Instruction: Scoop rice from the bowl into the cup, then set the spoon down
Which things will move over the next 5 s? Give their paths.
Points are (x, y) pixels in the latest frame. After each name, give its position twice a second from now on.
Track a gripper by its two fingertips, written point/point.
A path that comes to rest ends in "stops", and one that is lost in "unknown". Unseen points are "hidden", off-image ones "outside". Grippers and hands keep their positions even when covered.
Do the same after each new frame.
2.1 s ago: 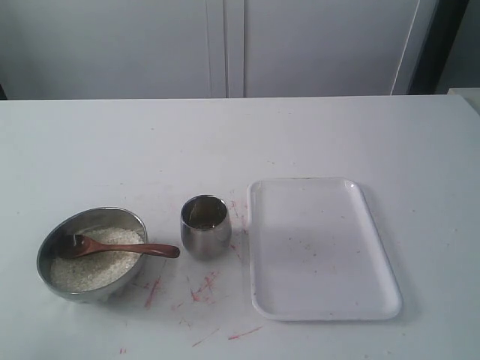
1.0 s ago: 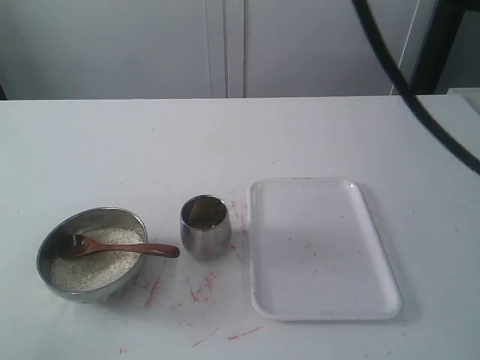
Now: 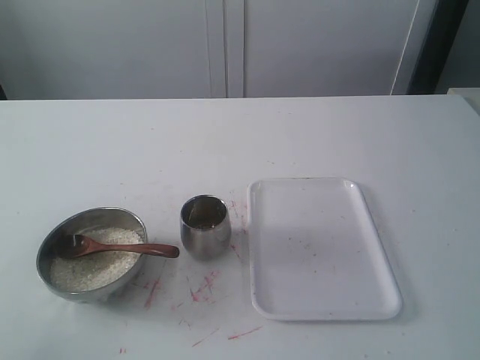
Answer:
robot's right gripper: outside outside (76, 41)/(76, 41) (92, 154)/(92, 154) (154, 173)/(154, 173) (153, 241)/(153, 241) (168, 245)/(168, 244) (156, 247)/(156, 247) (132, 274)/(147, 233) (143, 282)/(156, 240) (150, 285)/(162, 244)

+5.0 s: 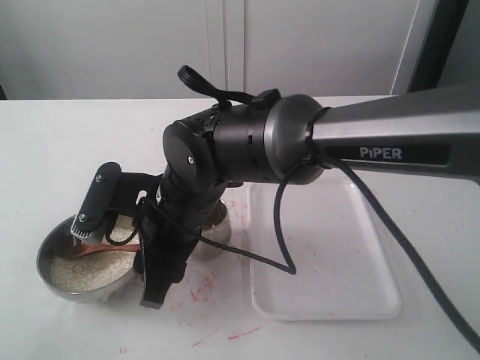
brown wooden spoon: (117, 247) (117, 247) (117, 247) (115, 246) (112, 243) (128, 231) hidden hidden hidden hidden hidden
robot's right gripper: (150, 285)/(162, 244) (153, 289)/(164, 253) (148, 277)/(159, 245) (152, 271)/(158, 252) (158, 267)/(162, 253) (174, 238)/(176, 223) (180, 214)/(176, 199) (191, 200)/(183, 186) (187, 215)/(181, 201) (179, 234)/(175, 219) (174, 250)/(171, 235)

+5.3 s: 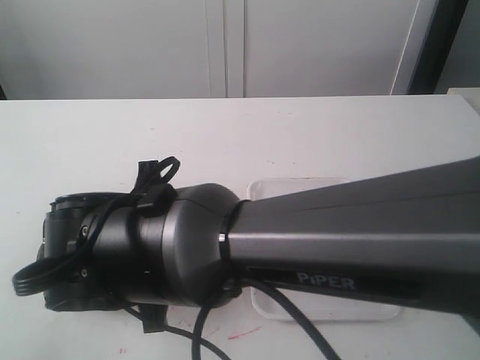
brown wooden spoon: hidden hidden hidden (118, 236) (117, 202) (156, 192) (213, 200) (227, 197) (241, 194) (254, 192) (258, 193)
robot's right gripper: (170, 252)/(170, 236) (167, 268)/(169, 251) (162, 269)/(168, 253) (152, 274)/(161, 258) (165, 238)/(175, 222) (202, 229)/(213, 214) (254, 237)/(264, 223) (279, 239)/(287, 225) (290, 218)/(294, 203) (300, 204)/(302, 189) (304, 200)/(304, 185)

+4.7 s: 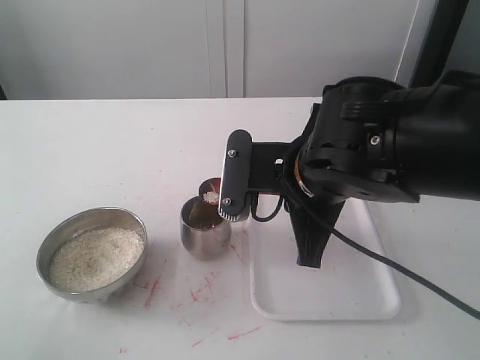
brown wooden spoon: (257, 193) (259, 193) (259, 185) (258, 188) (256, 189) (255, 184) (260, 163) (271, 118) (289, 148) (306, 177) (323, 207)
robot's right gripper: (302, 203)/(303, 188) (304, 195)/(303, 180) (304, 177)/(301, 162) (300, 174)/(296, 159) (297, 168)/(291, 154) (296, 158)/(289, 144) (290, 156)/(286, 142) (304, 156)/(315, 144) (398, 185)/(417, 176) (342, 255)/(359, 248) (327, 239)/(344, 239)

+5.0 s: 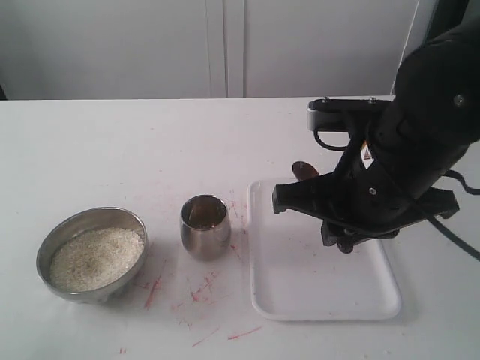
brown wooden spoon: (323, 207) (319, 219) (315, 232) (315, 227) (313, 234) (312, 233) (310, 237) (308, 244) stops
robot's right gripper: (327, 239)/(344, 239) (321, 266)/(338, 267) (308, 260)/(323, 262) (313, 254)/(328, 256) (314, 262)/(329, 263) (312, 258)/(327, 259) (313, 270)/(327, 271) (304, 269)/(332, 270) (308, 268)/(329, 269) (350, 141)/(350, 141) outside

